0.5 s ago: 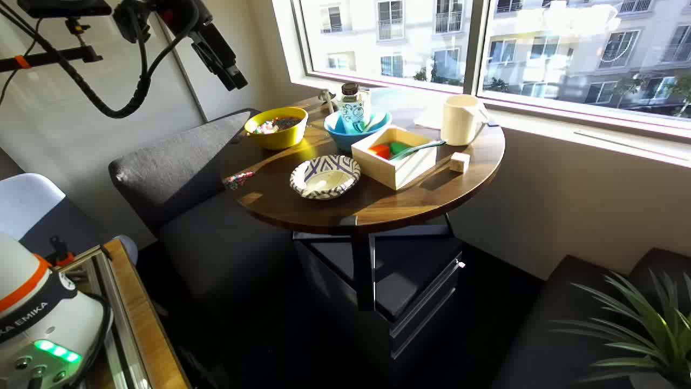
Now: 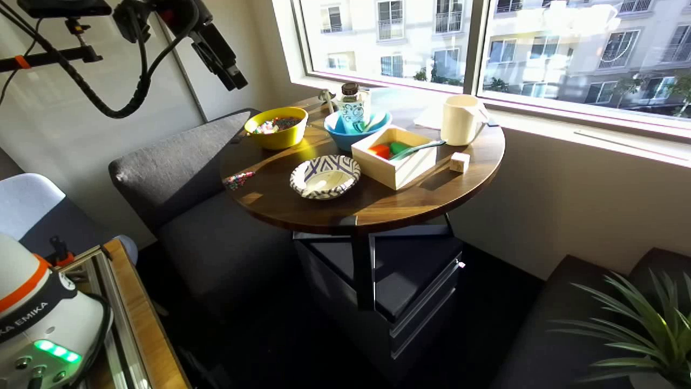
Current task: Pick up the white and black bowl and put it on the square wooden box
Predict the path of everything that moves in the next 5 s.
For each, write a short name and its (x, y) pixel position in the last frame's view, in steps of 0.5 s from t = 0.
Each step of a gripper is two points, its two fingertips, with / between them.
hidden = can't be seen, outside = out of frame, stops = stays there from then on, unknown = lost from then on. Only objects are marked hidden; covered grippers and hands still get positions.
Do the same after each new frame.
white and black patterned bowl: (325, 177) (325, 177) (325, 177) (325, 177) (325, 177) (325, 177) (325, 177) (325, 177) (325, 176) (322, 173) (312, 167)
gripper: (244, 86)/(234, 89) (249, 133)/(245, 116) (249, 158)/(250, 133) (263, 193)/(273, 156) (288, 202)/(298, 159) (308, 189)/(313, 148) (320, 189)/(320, 150) (317, 211)/(316, 174) (324, 205)/(324, 181) (328, 192)/(328, 187) (309, 187)/(309, 184)

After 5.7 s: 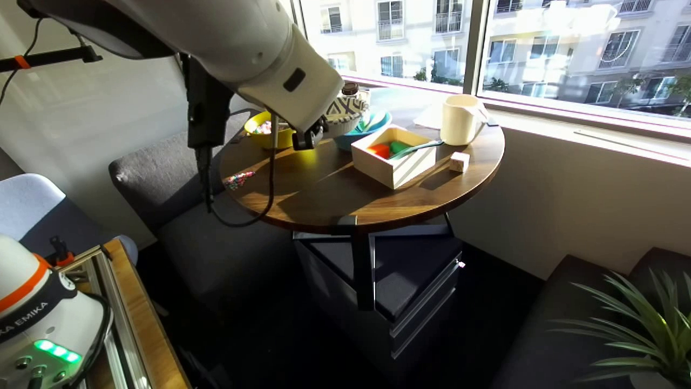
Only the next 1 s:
white and black patterned bowl: (329, 113) (369, 97) (387, 119)
gripper: (321, 133)/(320, 129) (359, 106)/(360, 102) (380, 125)/(380, 122)

